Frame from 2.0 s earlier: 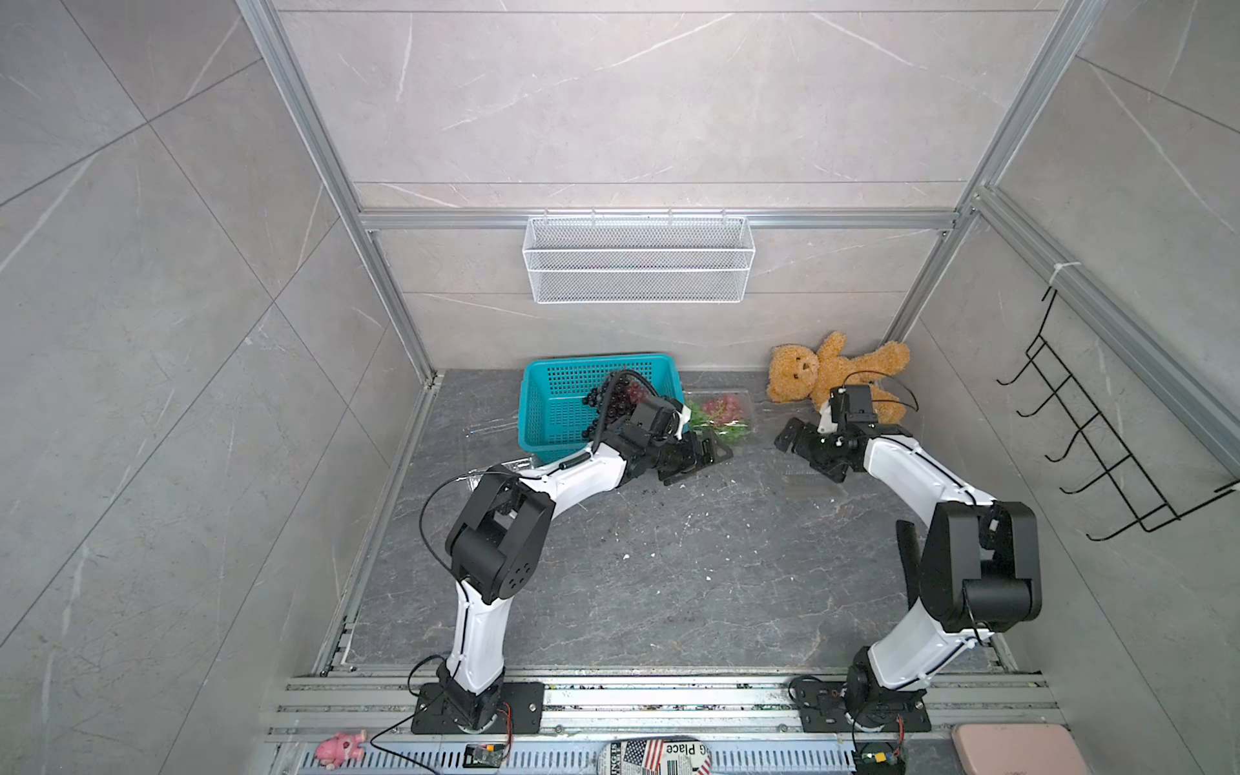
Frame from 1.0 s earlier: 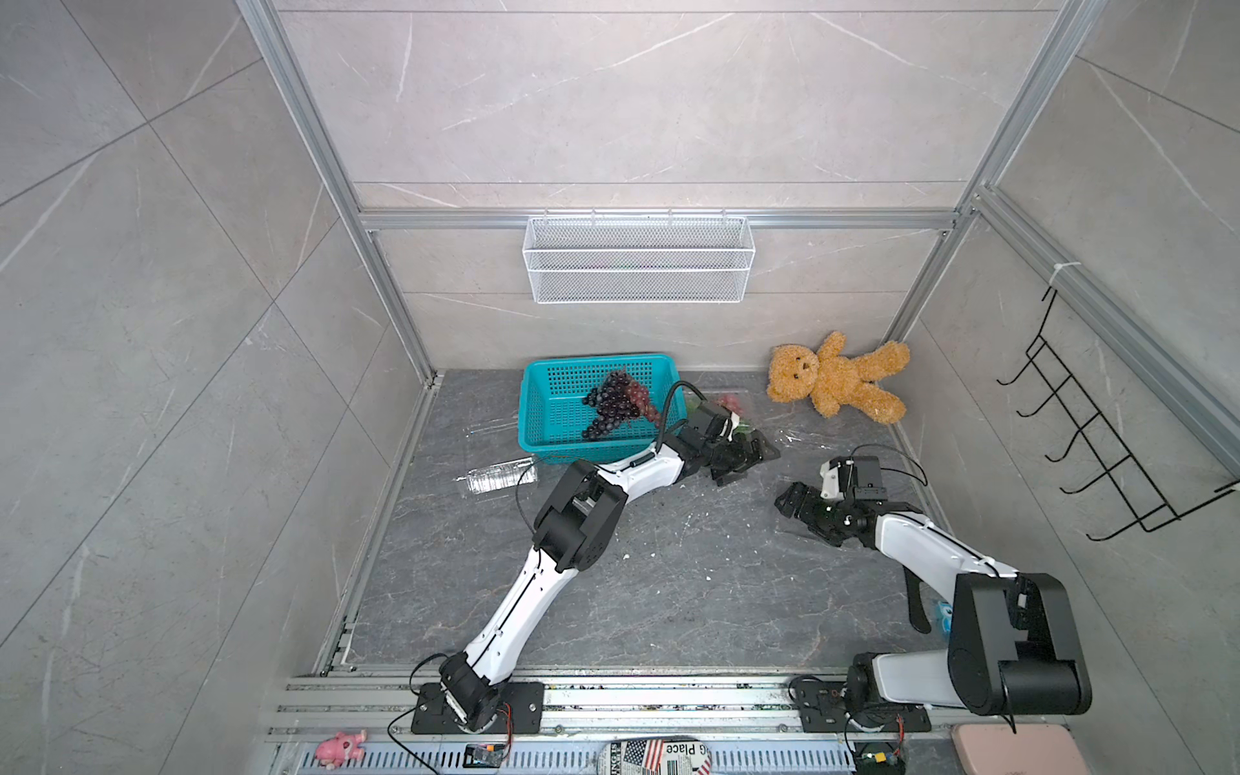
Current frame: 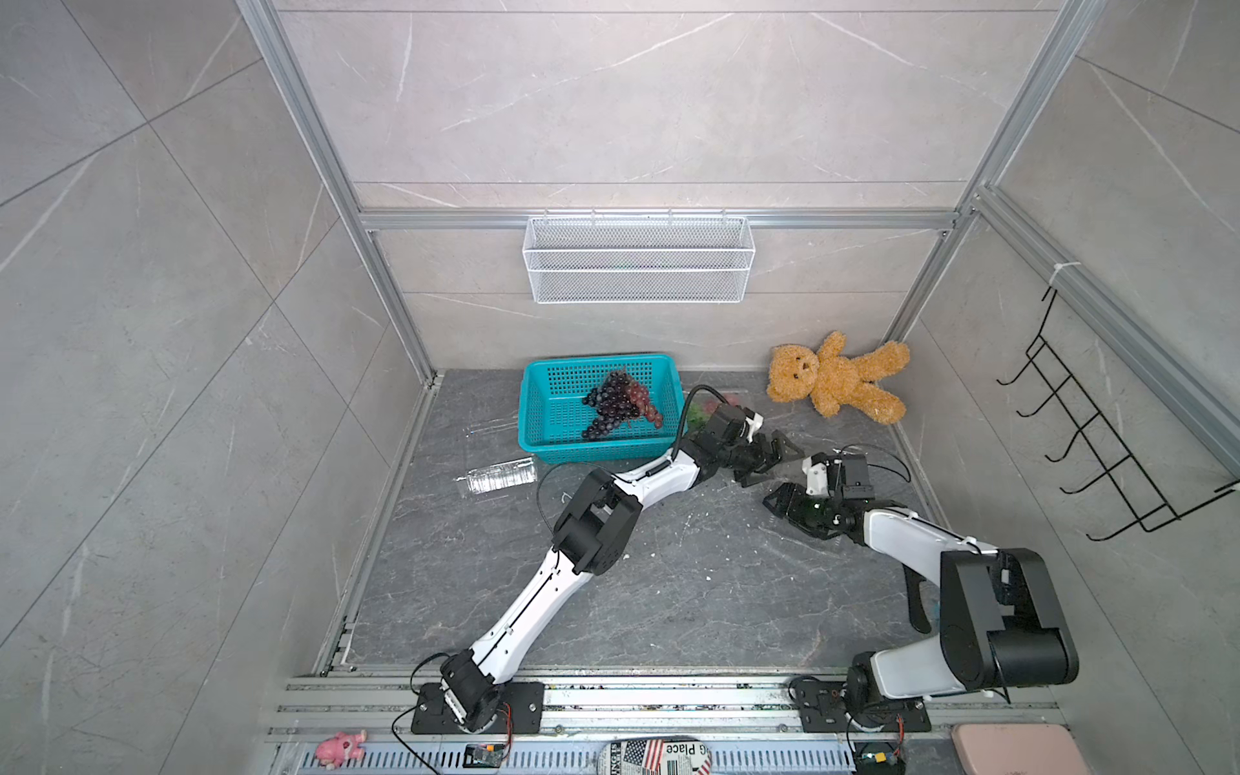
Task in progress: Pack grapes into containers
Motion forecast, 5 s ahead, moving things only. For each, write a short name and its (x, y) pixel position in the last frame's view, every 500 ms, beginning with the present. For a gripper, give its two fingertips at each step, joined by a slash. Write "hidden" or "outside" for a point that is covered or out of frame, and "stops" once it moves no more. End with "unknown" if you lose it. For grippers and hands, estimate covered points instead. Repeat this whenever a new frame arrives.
clear plastic clamshell container: (771, 473) (770, 472) (774, 472) (791, 478) (800, 482) (801, 479) (809, 460) (753, 459) (732, 452) stops
robot's left gripper: (775, 474)/(803, 454) (757, 487)/(784, 466) (743, 471)/(770, 448) (745, 475)/(773, 455) (743, 486)/(771, 466) (746, 489)/(774, 469) (743, 488)/(773, 468) (678, 431)/(706, 410) (651, 465)/(680, 442) (646, 467)/(677, 445) (631, 443)/(667, 425)
robot's right gripper: (763, 502)/(784, 514) (748, 496)/(768, 505) (768, 481)/(796, 493) (848, 491)/(874, 512) (841, 515)/(852, 525) (832, 532)/(837, 537) (839, 514)/(841, 516) (779, 481)/(783, 482) (765, 478)/(773, 481) (755, 470)/(781, 478) (750, 450)/(792, 461)

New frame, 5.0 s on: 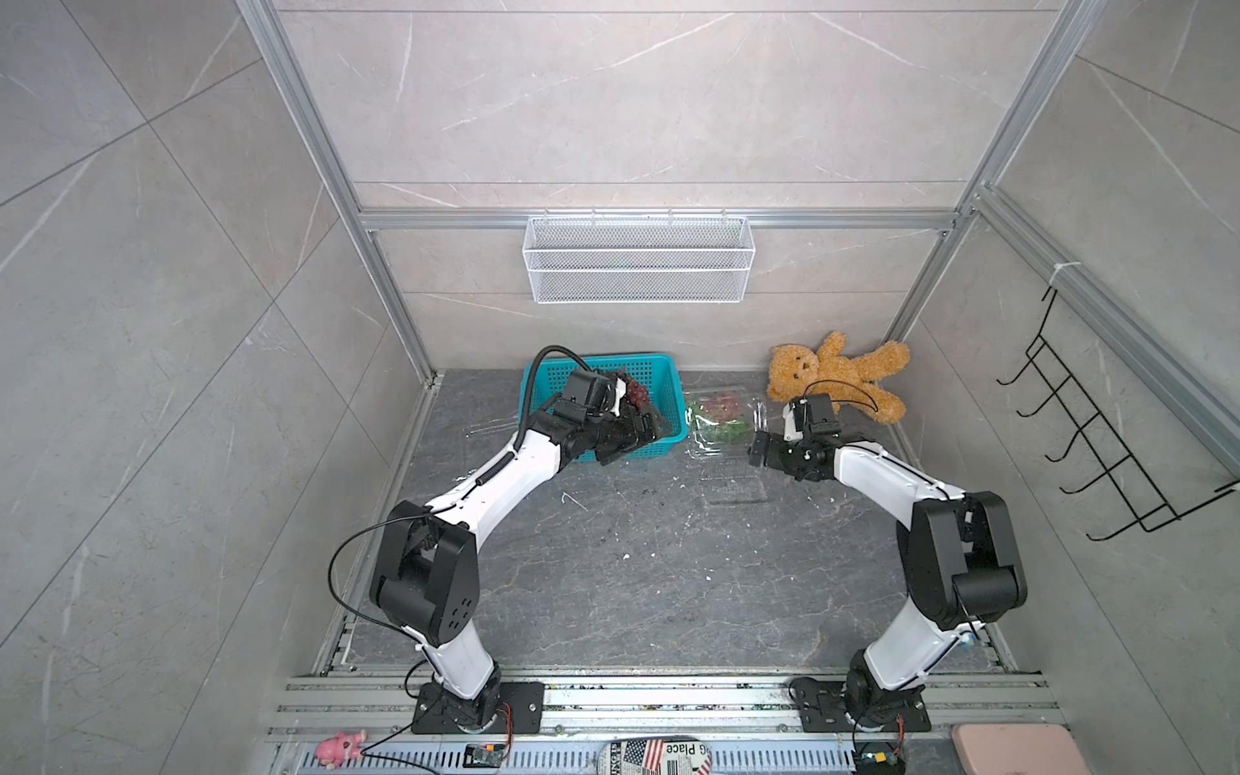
dark purple grape bunch: (608, 407) (608, 413) (607, 414) (605, 415) (595, 417) (568, 418) stops
robot's left gripper: (633, 446)/(669, 428) (584, 397)/(627, 388) (587, 408)/(623, 400) (599, 409)/(625, 404) (593, 413)/(605, 411) (561, 406)/(578, 402) (559, 394)/(587, 386) (598, 399)/(625, 383) (601, 418)/(626, 394) (613, 405)/(621, 397) (614, 403)/(617, 400)
robot's right gripper: (749, 452)/(791, 463) (722, 410)/(763, 418) (671, 417)/(711, 419) (671, 418)/(711, 420) (671, 418)/(711, 420) (671, 418)/(711, 421) (671, 421)/(711, 423) (676, 419)/(716, 422) (681, 423)/(722, 426) (687, 427)/(727, 431) (691, 425)/(731, 430)

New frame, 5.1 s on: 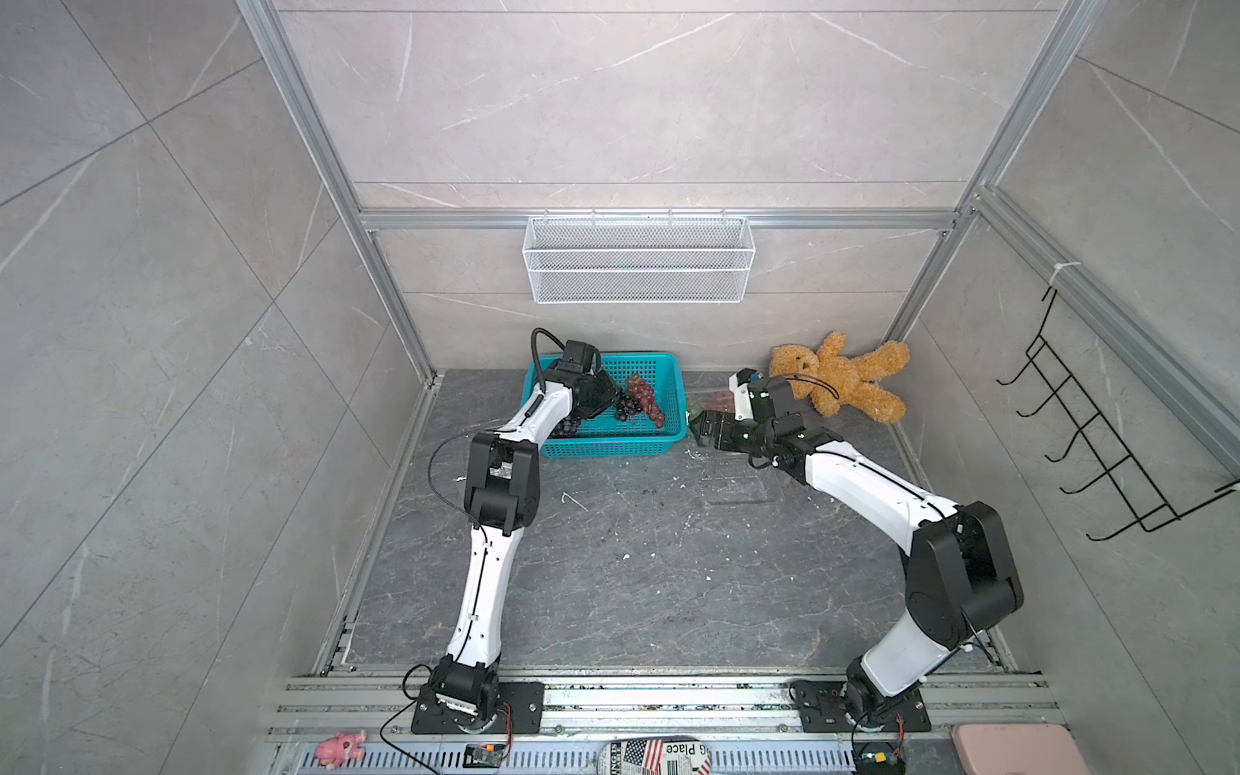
black grape bunch: (620, 403) (627, 390) (672, 398) (728, 435) (740, 455) (753, 476) (758, 483) (759, 481) (759, 479) (756, 480) (748, 478)
robot's left gripper: (614, 401)/(617, 398) (615, 388)/(617, 386) (656, 385)/(659, 384) (739, 441)/(742, 440) (745, 475)/(748, 475) (749, 477)/(751, 477) (748, 481)/(751, 480) (747, 476)/(750, 475) (747, 468)/(752, 467) (738, 471)/(761, 463) (727, 468)/(767, 455)
robot's right gripper: (692, 425)/(731, 430) (695, 423)/(734, 429) (715, 427)/(754, 439) (780, 445)/(819, 466) (791, 462)/(828, 486) (788, 468)/(822, 491) (779, 492)/(800, 508) stops

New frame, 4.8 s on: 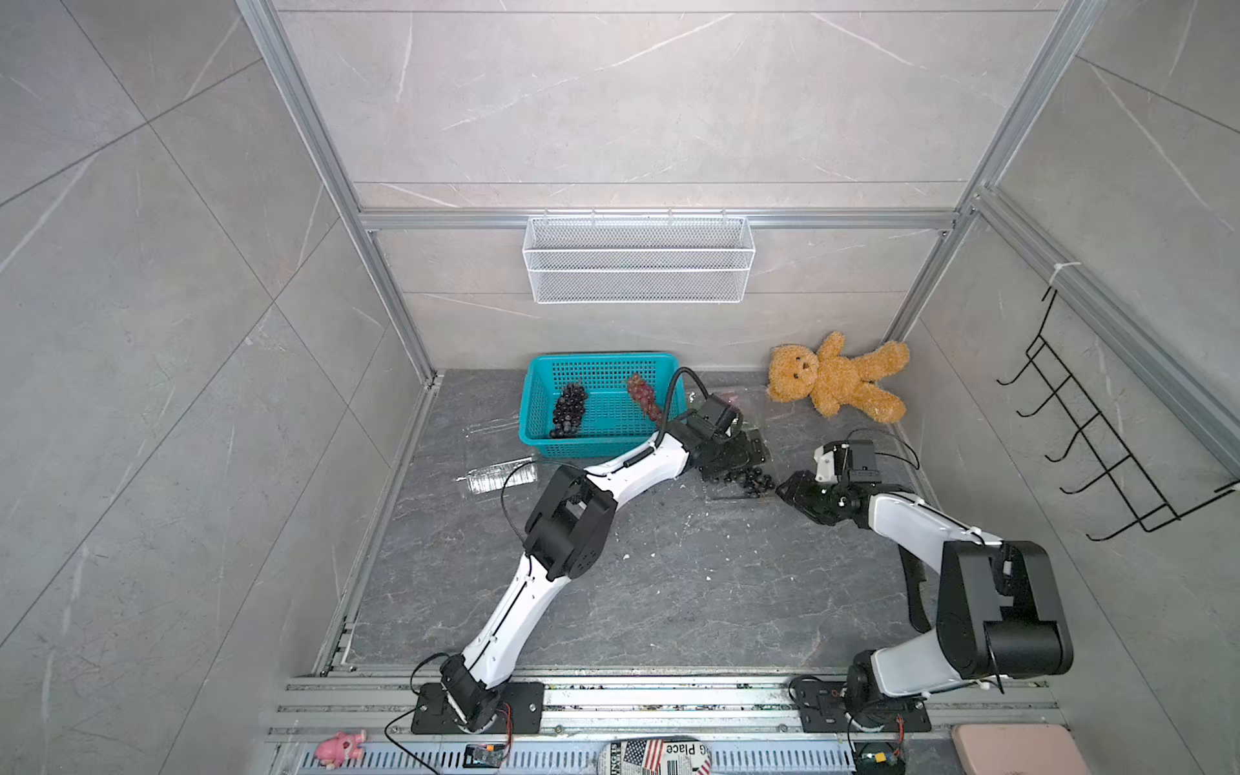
red grape bunch: (645, 399) hidden hidden (645, 399) (645, 399) (646, 400) (647, 398) (643, 389) (684, 409) (718, 442) (731, 459)
robot's left gripper: (729, 468)/(768, 455) (721, 453)/(764, 441) (641, 400)/(684, 389) (609, 402)/(642, 387) (625, 408)/(651, 391) (643, 400)/(652, 393) (646, 396)/(649, 393) (643, 378)/(647, 376) (676, 390)/(680, 389) (732, 442)/(735, 444) (733, 454)/(736, 457)
robot's right gripper: (777, 490)/(794, 502) (773, 482)/(795, 497) (742, 445)/(779, 460) (708, 425)/(746, 434) (700, 432)/(738, 440) (700, 429)/(737, 436) (704, 434)/(742, 442) (710, 431)/(750, 440) (735, 451)/(775, 464) (772, 470)/(810, 492) (778, 475)/(813, 499)

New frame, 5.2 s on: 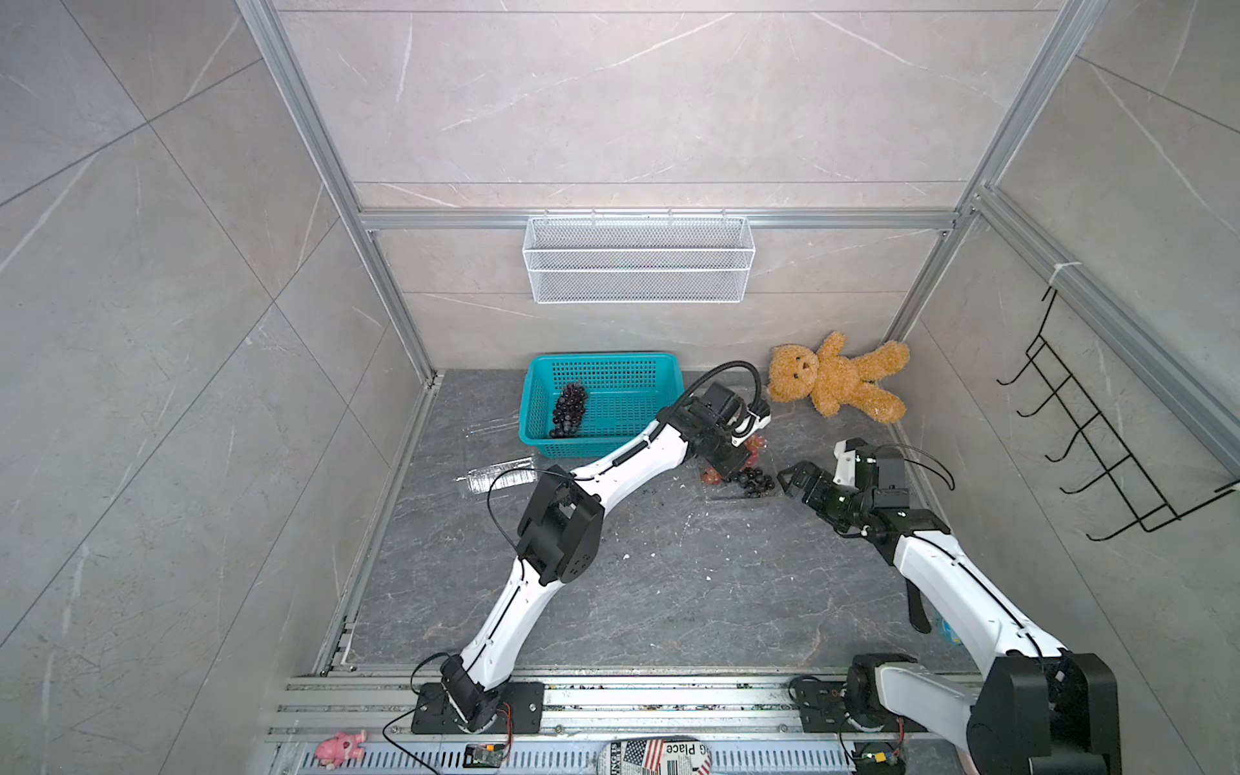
robot's left gripper: (740, 458)/(743, 462) (738, 469)/(746, 479) (740, 469)/(749, 477) (742, 460)/(751, 468) (741, 465)/(751, 472) (742, 461)/(752, 468) (742, 458)/(752, 465) (741, 457)/(753, 464) (729, 446)/(747, 455) (692, 438)/(718, 442) (677, 438)/(713, 437)
robot's right gripper: (779, 475)/(814, 500) (779, 475)/(811, 499) (749, 486)/(784, 504) (747, 481)/(783, 498) (747, 476)/(783, 494) (748, 471)/(783, 490) (746, 463)/(779, 484) (740, 458)/(771, 479) (765, 450)/(794, 472) (740, 464)/(764, 476) (745, 479)/(763, 484)

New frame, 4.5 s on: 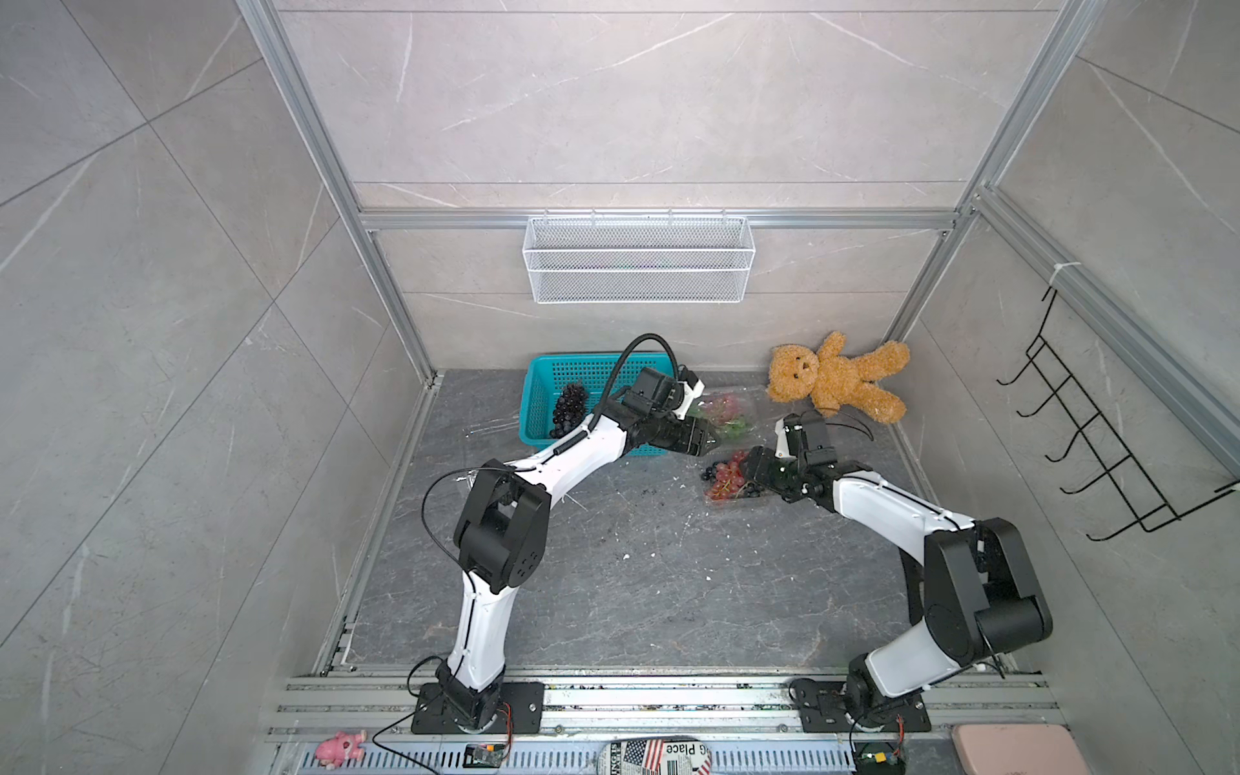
clear plastic clamshell container: (732, 455) (732, 455) (732, 455) (732, 455) (733, 455) (734, 455) (734, 453) (746, 461) (744, 473) stops
robot's left gripper: (692, 438)/(718, 442) (677, 438)/(713, 437) (681, 433)/(718, 430) (681, 424)/(718, 420) (685, 416)/(721, 412) (692, 409)/(728, 406) (706, 408)/(741, 406) (720, 416)/(755, 417) (717, 433)/(752, 436) (715, 449)/(749, 451) (724, 443)/(758, 439)
robot's right gripper: (740, 464)/(764, 476) (745, 479)/(763, 484) (754, 470)/(783, 478) (765, 478)/(782, 487) (768, 484)/(779, 489) (767, 480)/(780, 486) (764, 474)/(783, 483) (775, 460)/(803, 475) (788, 434)/(827, 455) (768, 476)/(796, 497) (765, 482)/(791, 501)

